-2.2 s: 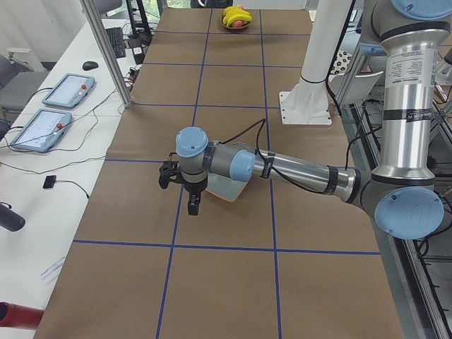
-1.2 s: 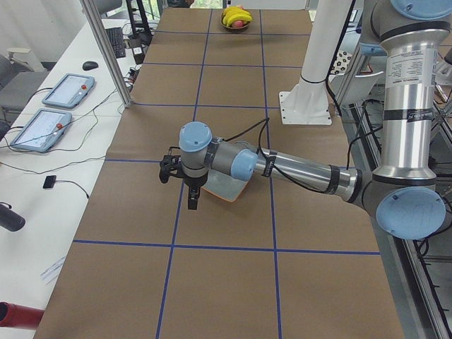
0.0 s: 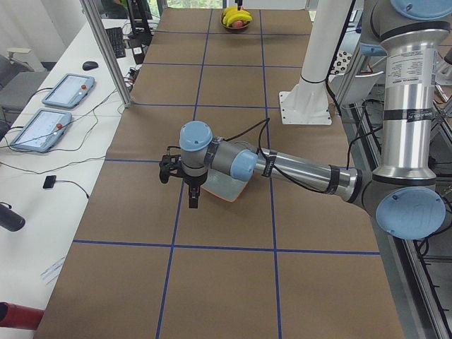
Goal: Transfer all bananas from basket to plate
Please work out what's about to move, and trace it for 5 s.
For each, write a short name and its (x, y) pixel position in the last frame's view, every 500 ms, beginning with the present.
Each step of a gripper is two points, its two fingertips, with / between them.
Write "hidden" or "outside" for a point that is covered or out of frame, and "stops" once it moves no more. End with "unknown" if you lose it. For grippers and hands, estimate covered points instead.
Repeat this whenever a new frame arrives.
bright yellow banana: (239, 18) (239, 18) (239, 18) (239, 18) (239, 18) (239, 18) (239, 18) (239, 18) (236, 17) (233, 15) (229, 13)
robot's left gripper: (194, 205)/(196, 183) (194, 205)/(196, 183) (193, 205)/(196, 182) (193, 205)/(196, 182) (193, 205)/(196, 183) (193, 206)/(196, 184) (193, 206)/(196, 184) (193, 207)/(196, 184) (193, 207)/(196, 184) (193, 207)/(195, 184) (188, 197)/(191, 175)
robot's right gripper: (240, 9)/(238, 2) (247, 11)/(243, 4) (247, 13)/(244, 7) (247, 15)/(244, 9) (247, 16)/(245, 11) (247, 17)/(244, 12) (246, 17)/(244, 13) (245, 17)/(243, 14) (241, 16)/(239, 14) (238, 13)/(237, 10) (233, 14)/(232, 12)

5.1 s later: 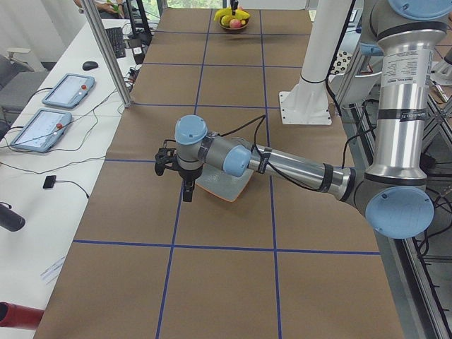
bright yellow banana: (229, 13) (219, 28) (218, 45) (223, 61) (227, 78) (229, 79) (230, 79) (229, 81) (227, 84) (225, 89) (222, 94)
robot's left gripper: (186, 195)/(190, 173) (179, 157)/(181, 138) (193, 125)/(193, 107) (198, 105)/(198, 88) (203, 96)/(203, 78) (209, 90)/(209, 72) (213, 87)/(213, 69) (218, 85)/(217, 67) (219, 81)/(219, 70) (220, 80)/(219, 72) (216, 92)/(215, 85)
robot's right gripper: (232, 14)/(231, 12) (224, 26)/(223, 24) (219, 46)/(220, 45) (224, 69)/(225, 69) (231, 80)/(232, 80) (232, 80)/(232, 80) (232, 79)/(233, 80) (231, 80)/(232, 81) (231, 80)/(231, 81) (230, 76)/(230, 79) (233, 64)/(234, 68)

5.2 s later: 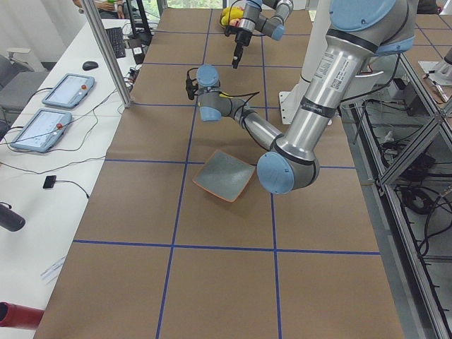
bright yellow banana: (221, 95) (222, 114) (223, 140) (225, 165) (223, 173) stops
robot's left gripper: (213, 101)/(212, 94) (212, 125)/(211, 118) (217, 151)/(217, 144) (219, 169)/(219, 163) (217, 176)/(217, 169) (217, 178)/(217, 172) (215, 182)/(215, 175) (212, 180)/(213, 165) (208, 166)/(209, 151) (208, 162)/(208, 146) (207, 161)/(208, 145)
robot's right gripper: (233, 63)/(234, 66) (229, 62)/(231, 63) (227, 64)/(230, 64) (227, 65)/(230, 64) (227, 67)/(229, 65) (227, 67)/(229, 66) (226, 67)/(229, 66) (225, 64)/(228, 63) (224, 54)/(227, 51) (226, 34)/(227, 30) (229, 18)/(228, 14)

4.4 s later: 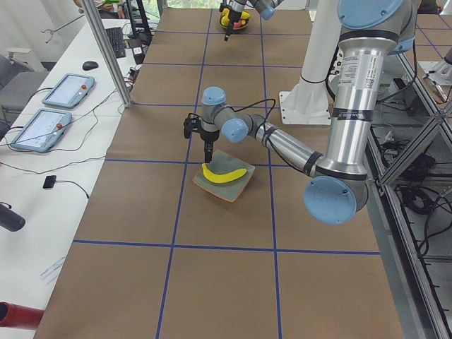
darker yellow banana: (232, 15) (232, 15) (232, 15) (232, 15) (232, 15) (232, 15) (230, 13) (223, 11) (218, 22) (215, 39) (218, 64)
robot's left gripper: (207, 162)/(208, 146) (208, 161)/(208, 145) (207, 161)/(208, 145) (207, 161)/(208, 145) (207, 161)/(208, 145) (207, 160)/(208, 145) (207, 159)/(208, 143) (202, 139)/(201, 123) (201, 110)/(200, 93) (206, 92)/(206, 75) (210, 84)/(212, 67)
robot's right gripper: (225, 40)/(226, 36) (228, 21)/(227, 17) (234, 12)/(231, 8) (238, 14)/(234, 9) (236, 15)/(234, 12) (235, 14)/(233, 12) (234, 12)/(232, 10) (224, 7)/(223, 6) (217, 15)/(216, 14) (212, 37)/(213, 37) (217, 59)/(217, 59)

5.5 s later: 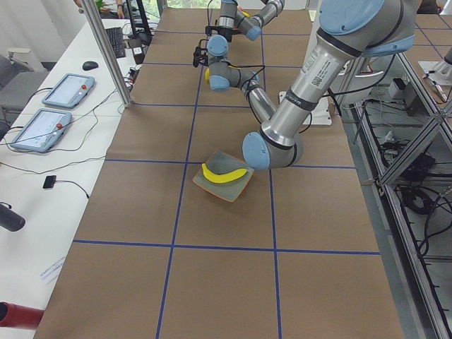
darker yellow banana: (218, 72) (217, 72) (216, 71) (217, 72) (218, 72) (218, 72) (218, 72) (217, 76) (214, 100) (211, 125) (212, 146)
robot's left gripper: (213, 80)/(217, 64) (216, 79)/(217, 61) (218, 77)/(216, 59) (218, 74)/(214, 57) (217, 73)/(214, 57) (218, 72)/(215, 59) (217, 69)/(215, 61) (217, 71)/(215, 64) (210, 94)/(208, 86) (204, 124)/(203, 116) (203, 148)/(203, 141)
robot's right gripper: (220, 65)/(221, 66) (219, 64)/(220, 65) (219, 64)/(220, 65) (221, 64)/(222, 65) (223, 63)/(223, 64) (223, 63)/(223, 64) (223, 63)/(223, 64) (226, 53)/(226, 57) (226, 48)/(226, 51) stops

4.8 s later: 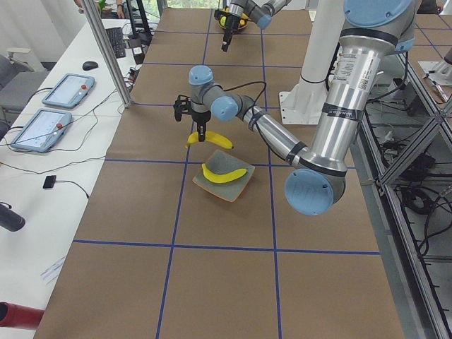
darker yellow banana: (210, 138) (214, 156) (218, 166) (221, 171) (224, 177) (224, 180) (225, 177) (226, 173) stops
robot's left gripper: (202, 139)/(202, 131) (206, 158)/(206, 152) (213, 168)/(213, 162) (216, 174)/(217, 168) (218, 180)/(218, 174) (218, 182)/(219, 176) (217, 185)/(217, 175) (214, 177)/(215, 165) (211, 155)/(213, 142) (213, 139)/(213, 124) (213, 137)/(213, 123)
robot's right gripper: (223, 48)/(224, 50) (222, 49)/(224, 51) (222, 50)/(224, 51) (222, 50)/(224, 51) (222, 50)/(224, 51) (222, 50)/(223, 51) (222, 49)/(223, 51) (222, 48)/(224, 49) (222, 41)/(224, 41) (225, 29)/(226, 25) (229, 18)/(229, 13)

